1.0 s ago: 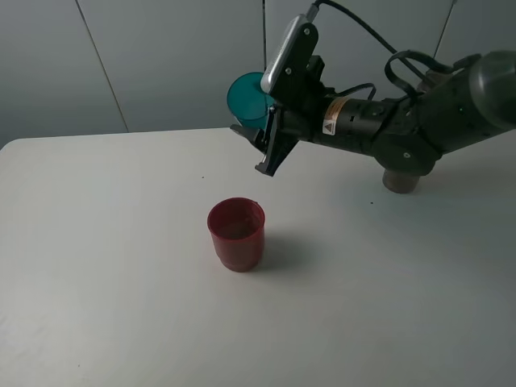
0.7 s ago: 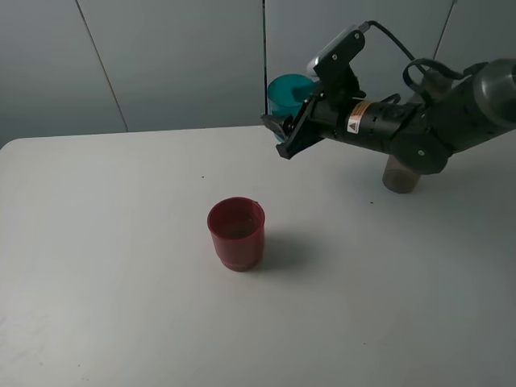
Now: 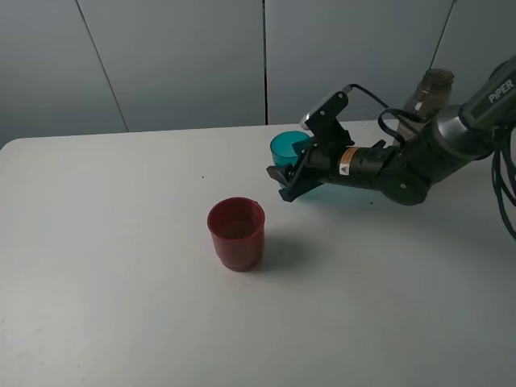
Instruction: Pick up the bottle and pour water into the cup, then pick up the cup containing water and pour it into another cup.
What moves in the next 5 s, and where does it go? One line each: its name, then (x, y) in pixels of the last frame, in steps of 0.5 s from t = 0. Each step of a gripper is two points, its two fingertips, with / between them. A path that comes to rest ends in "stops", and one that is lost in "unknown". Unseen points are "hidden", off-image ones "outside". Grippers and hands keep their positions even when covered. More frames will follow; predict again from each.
black robot gripper: (268, 169)/(293, 154) (267, 176)/(293, 159) (260, 160)/(295, 143) (282, 139)/(300, 129) (310, 121)/(314, 116) (357, 113)/(360, 107) (404, 146)/(407, 139) (456, 171)/(458, 164) outside outside outside

